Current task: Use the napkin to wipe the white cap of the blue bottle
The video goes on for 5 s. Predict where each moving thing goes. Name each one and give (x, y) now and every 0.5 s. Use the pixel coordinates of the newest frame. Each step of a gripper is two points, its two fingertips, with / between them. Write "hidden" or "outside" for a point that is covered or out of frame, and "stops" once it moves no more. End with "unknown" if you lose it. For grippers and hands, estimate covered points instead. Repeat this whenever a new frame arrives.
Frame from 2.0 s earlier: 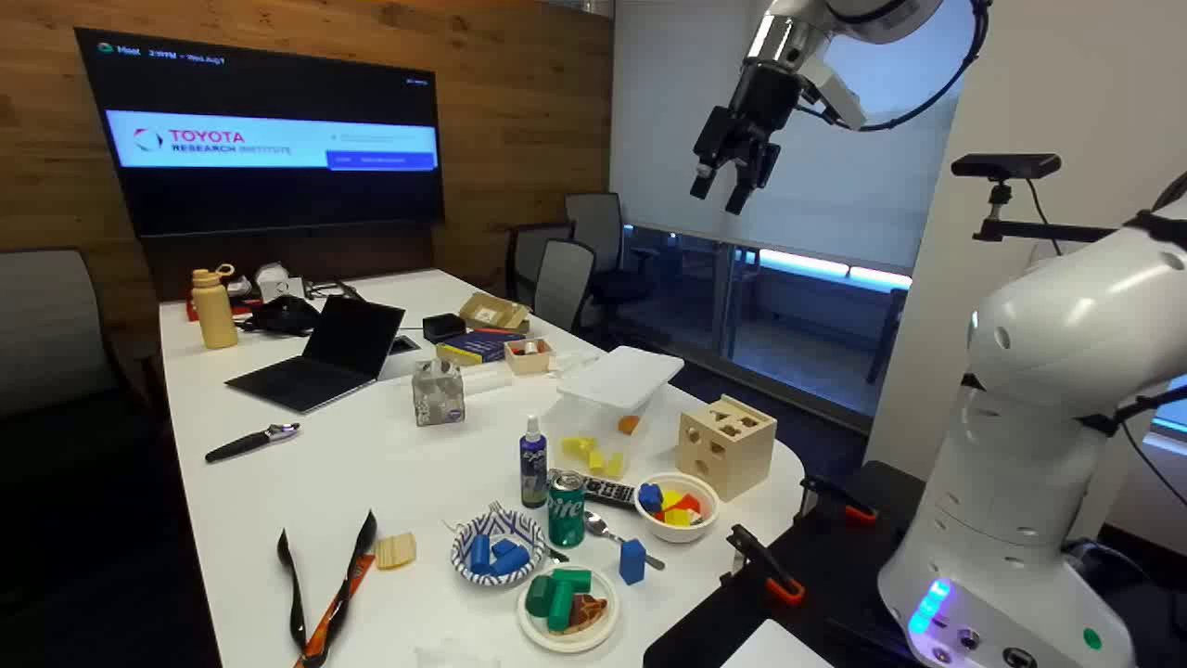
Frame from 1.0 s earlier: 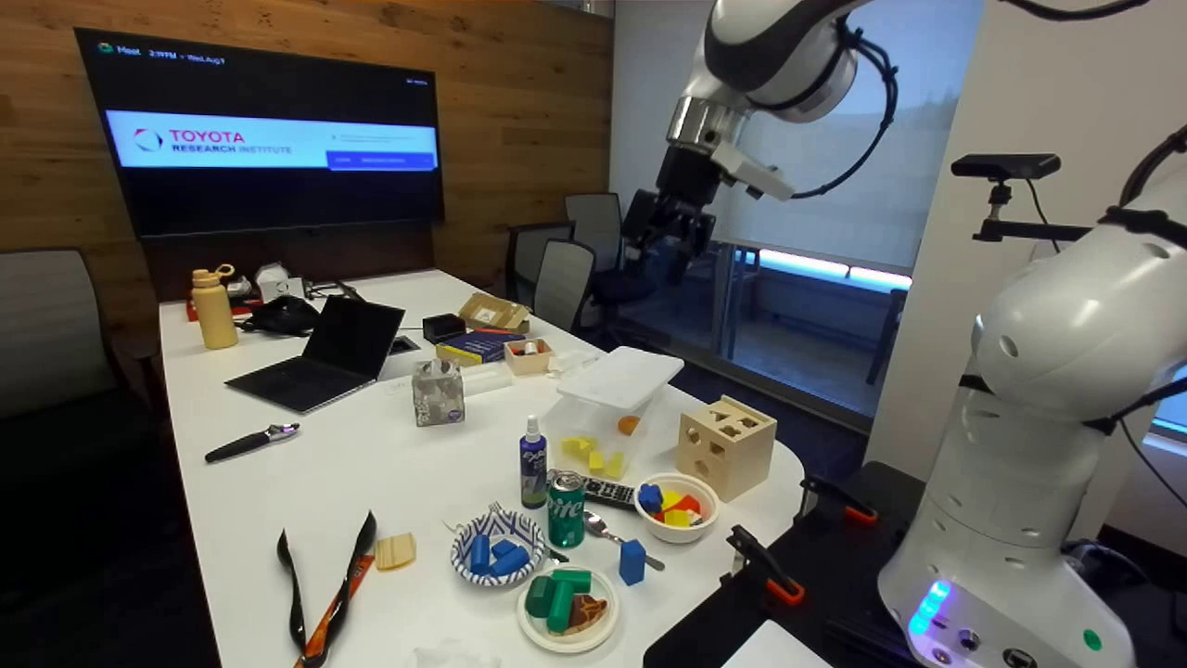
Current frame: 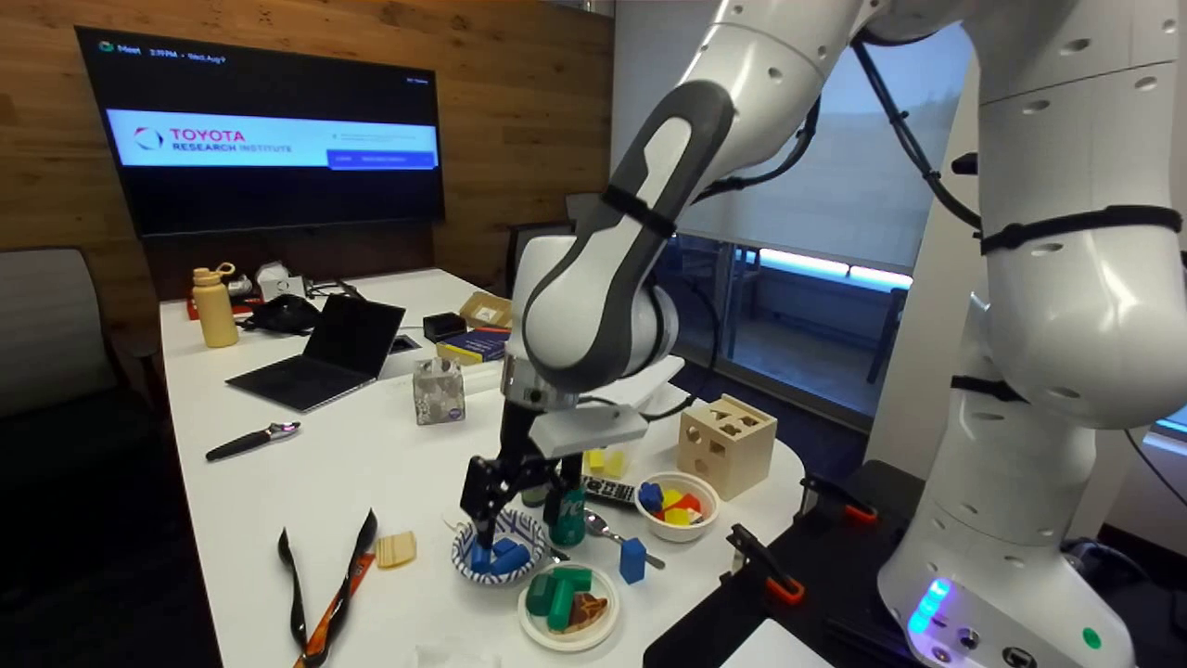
white napkin: (456, 661) (456, 661) (456, 661) (456, 661) (453, 664) (426, 663) (446, 549) (514, 444) (558, 408) (555, 422) (543, 417)
gripper: (546, 522)/(487, 542) (519, 592)/(457, 624) (489, 630)/outside (490, 653)/outside (488, 662)/outside (436, 663)/outside (446, 545)/(444, 546) (535, 428)/(533, 430) (565, 406)/(564, 407) (560, 420)/(559, 421) (550, 418)/(548, 419)

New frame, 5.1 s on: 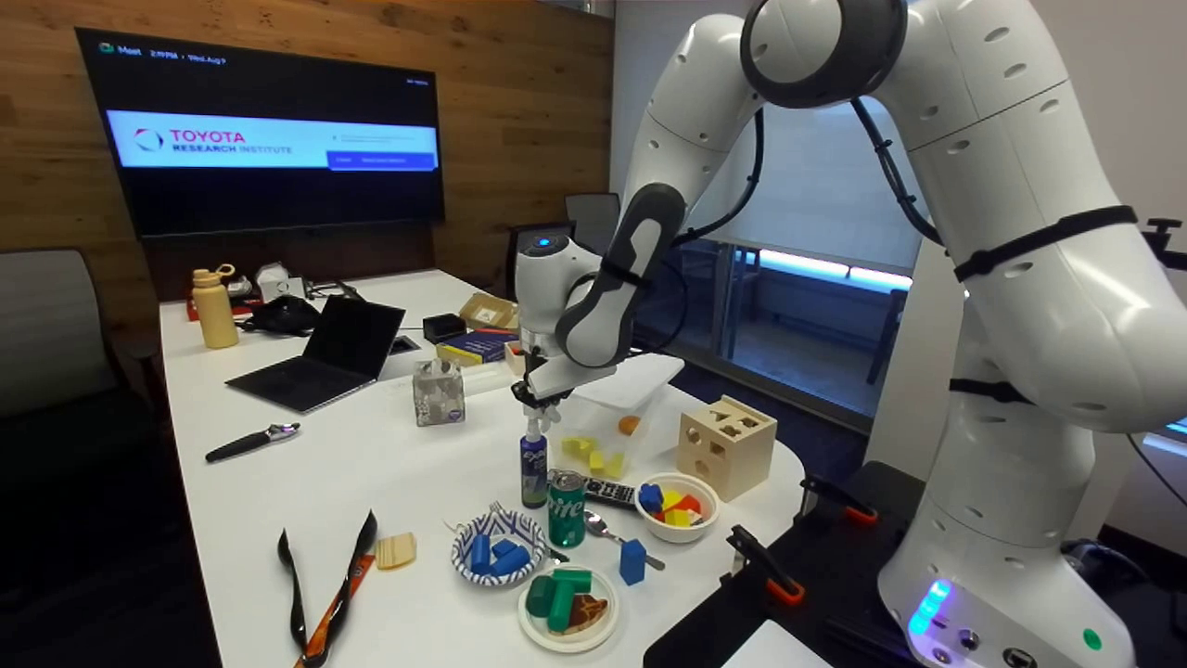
white napkin: (542, 416) (544, 420) (546, 424) (543, 428) (542, 422) (541, 421) (540, 437) (541, 442) (538, 423) (538, 424) (538, 442)
gripper: (548, 414)/(547, 415) (545, 404)/(543, 405) (552, 422)/(551, 422) (546, 431)/(544, 432) (545, 420)/(543, 420) (545, 416)/(543, 417) (542, 436)/(540, 437) (544, 441)/(542, 442) (537, 424)/(535, 425) (538, 423)/(537, 424) (540, 440)/(538, 440)

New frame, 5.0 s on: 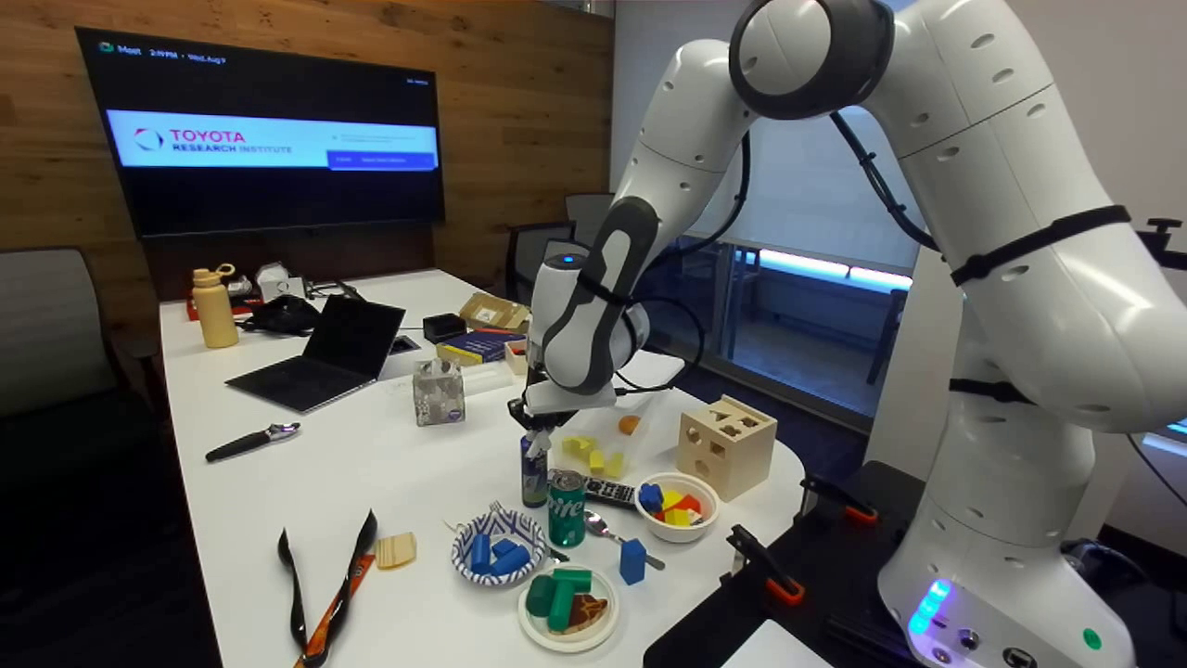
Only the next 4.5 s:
white napkin: (538, 442) (539, 422) (533, 449) (522, 500) (511, 551) (512, 595) (517, 638) (515, 654) stops
gripper: (540, 440)/(538, 440) (542, 428)/(540, 428) (534, 392)/(532, 392) (474, 429)/(472, 430) (494, 541)/(492, 542) (536, 609)/(533, 611) (517, 649)/(515, 650) outside (530, 644)/outside (503, 581)/(445, 608)

